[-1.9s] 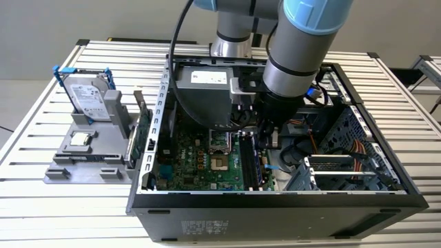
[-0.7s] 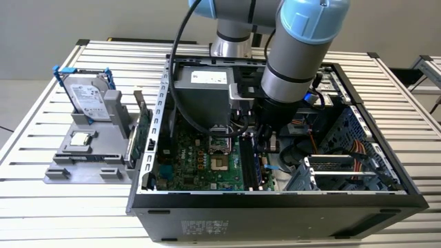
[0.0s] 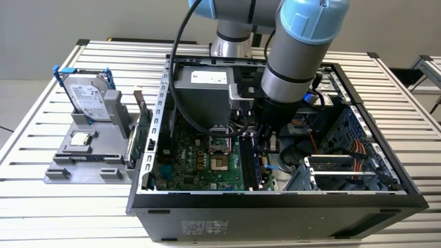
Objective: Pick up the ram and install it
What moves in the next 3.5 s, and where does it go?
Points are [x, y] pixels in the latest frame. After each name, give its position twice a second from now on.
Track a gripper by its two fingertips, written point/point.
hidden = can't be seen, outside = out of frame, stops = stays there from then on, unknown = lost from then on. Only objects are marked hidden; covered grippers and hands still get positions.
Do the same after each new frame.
gripper: [258, 152]/[258, 152] [259, 148]/[259, 148] [261, 142]/[261, 142] [263, 138]/[263, 138] [264, 134]/[264, 134] [265, 132]/[265, 132] stops

